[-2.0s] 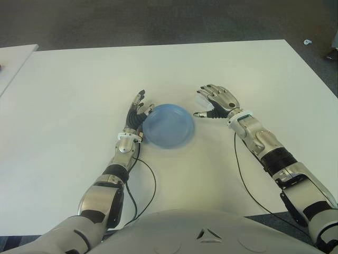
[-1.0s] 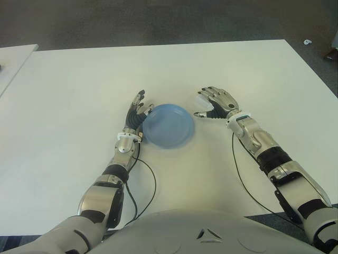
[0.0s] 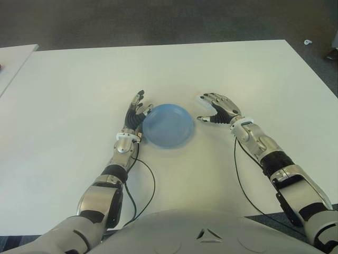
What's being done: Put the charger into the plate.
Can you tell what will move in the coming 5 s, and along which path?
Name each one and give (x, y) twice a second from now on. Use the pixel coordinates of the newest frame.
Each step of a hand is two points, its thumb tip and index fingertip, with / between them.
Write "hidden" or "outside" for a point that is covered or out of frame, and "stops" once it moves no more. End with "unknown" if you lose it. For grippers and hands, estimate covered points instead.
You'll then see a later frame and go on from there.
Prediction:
white charger: (207, 102) (210, 105) (214, 110) (217, 116) (218, 119) stops
right robot hand: (198, 118)/(201, 97) (200, 123)/(202, 101) (204, 132)/(206, 108) (209, 144)/(209, 119) (211, 151)/(210, 125) (211, 154)/(209, 128) (211, 149)/(210, 121) (211, 129)/(213, 98) (210, 123)/(212, 92) (208, 122)/(211, 92) (209, 124)/(211, 97)

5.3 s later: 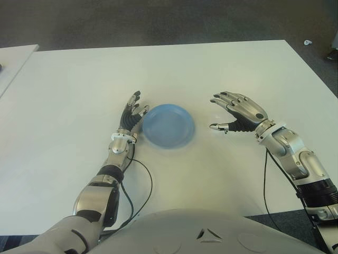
right robot hand: (210, 126)/(211, 101) (213, 129)/(213, 104) (217, 130)/(217, 107) (218, 130)/(219, 108) (218, 129)/(219, 108) (217, 128)/(219, 107) (217, 129)/(218, 108) (216, 127)/(217, 106) (216, 127)/(217, 106) (216, 128)/(216, 108) (216, 130)/(215, 110)

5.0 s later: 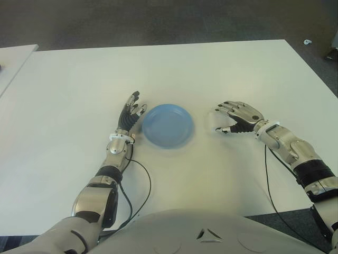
right robot hand: (216, 130)/(215, 110) (215, 131)/(214, 111) (215, 132)/(215, 112) (213, 131)/(213, 111) (211, 131)/(212, 110) (210, 136)/(211, 111) (209, 134)/(210, 109) (209, 133)/(210, 107) stops

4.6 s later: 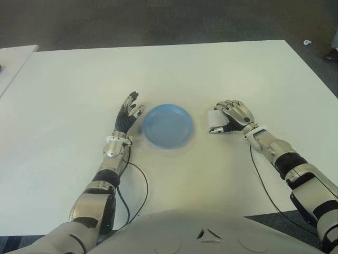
white charger: (217, 119) (217, 119) (218, 120) (219, 121) (220, 121) (221, 103) (219, 98) (213, 98) (193, 105) (183, 103) (178, 104)
right robot hand: (210, 132)/(214, 108) (210, 131)/(217, 109) (211, 132)/(218, 110) (212, 133)/(219, 111) (213, 132)/(220, 111) (211, 116)/(220, 93) (208, 112)/(219, 87) (203, 112)/(213, 88) (185, 117)/(194, 95) (175, 115)/(184, 94) (171, 116)/(180, 95)

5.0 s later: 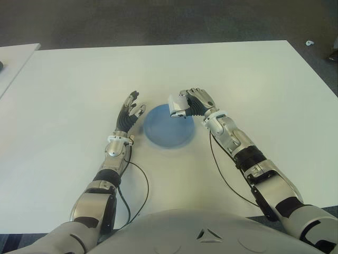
white charger: (178, 104) (177, 106) (176, 106) (175, 110) (174, 115) stops
blue plate: (168, 126) (168, 126) (168, 126) (168, 126) (168, 124) (167, 122) (166, 121) stops
right robot hand: (171, 116)/(180, 95) (170, 117)/(178, 97) (168, 118)/(177, 97) (171, 122)/(176, 100) (172, 125)/(172, 99) (170, 124)/(170, 98) (169, 122)/(171, 99) (172, 115)/(175, 92) (184, 98)/(193, 74) (196, 88)/(211, 63) (205, 85)/(222, 63)

